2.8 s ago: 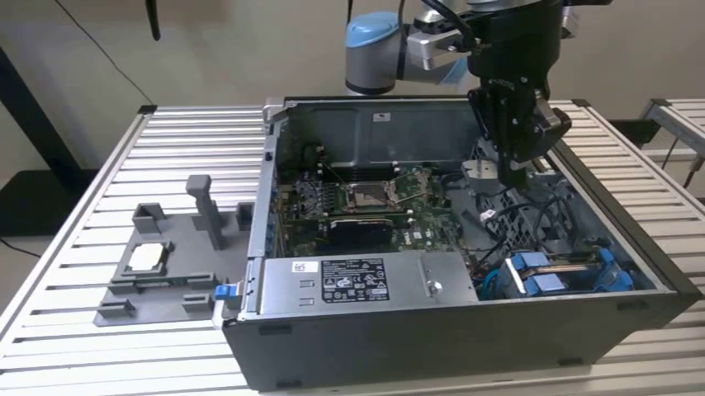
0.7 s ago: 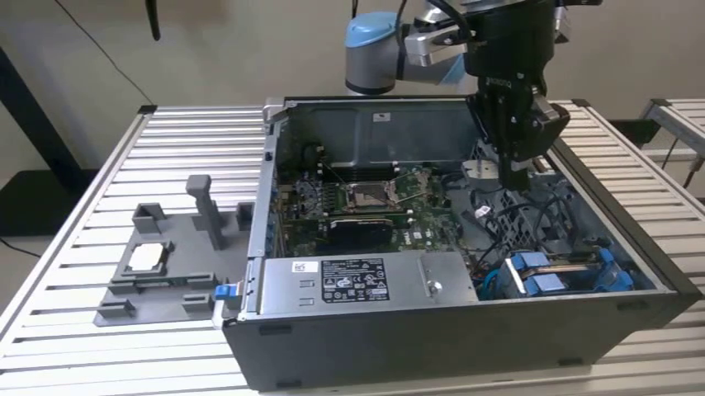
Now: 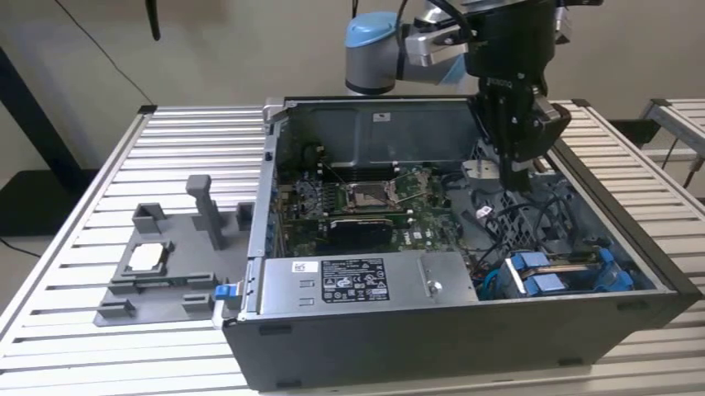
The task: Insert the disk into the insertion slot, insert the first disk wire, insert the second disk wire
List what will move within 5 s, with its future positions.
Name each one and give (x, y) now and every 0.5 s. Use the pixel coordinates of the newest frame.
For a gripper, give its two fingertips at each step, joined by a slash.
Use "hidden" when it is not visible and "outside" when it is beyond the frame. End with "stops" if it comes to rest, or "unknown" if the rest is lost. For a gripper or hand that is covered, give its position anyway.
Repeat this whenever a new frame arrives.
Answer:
black disk cable with white tag: (491, 205) (495, 207) (499, 209) (503, 210) (505, 211) (507, 211) (505, 210) (506, 211) (509, 212) stops
gripper: (511, 186)/(514, 188) (514, 190)/(517, 192) (522, 199)/(525, 201) (530, 209)/(534, 212) (535, 217)/(539, 220) (535, 218)/(539, 221) (530, 211)/(533, 214) (528, 206)/(531, 209) (538, 215)/(541, 219) (544, 221)/(547, 225) (553, 228)/(556, 231)

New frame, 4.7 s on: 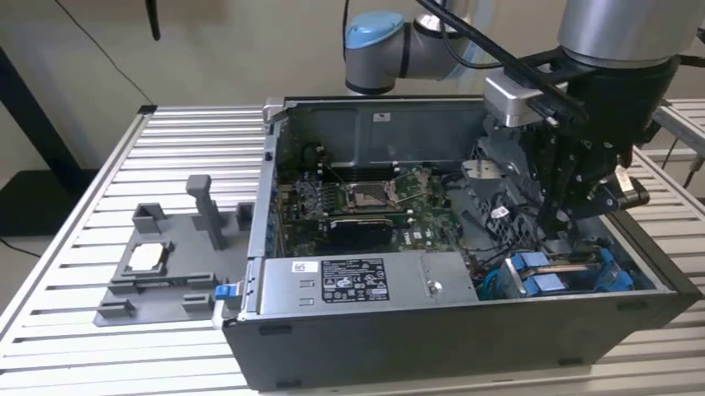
gripper: (547, 224)/(550, 228) (556, 230)/(560, 233) (555, 222)/(558, 226) (552, 215)/(555, 219) (550, 220)/(553, 225) (551, 226)/(554, 230) (558, 230)/(560, 234) (561, 236)/(564, 240) stops

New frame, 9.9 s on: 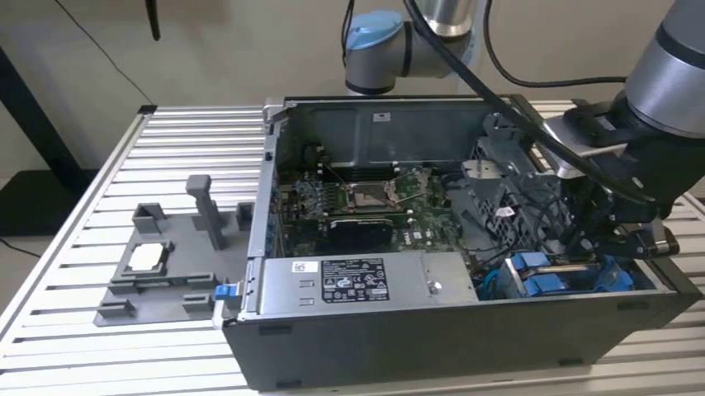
gripper: (569, 243)/(572, 248) (567, 245)/(571, 250) (564, 244)/(567, 249) (564, 246)/(568, 250) (566, 248)/(569, 252) (565, 251)/(568, 256) (563, 253)/(566, 258) (561, 249)/(568, 260) (565, 244)/(572, 255) (570, 236)/(578, 246) (577, 227)/(585, 238)

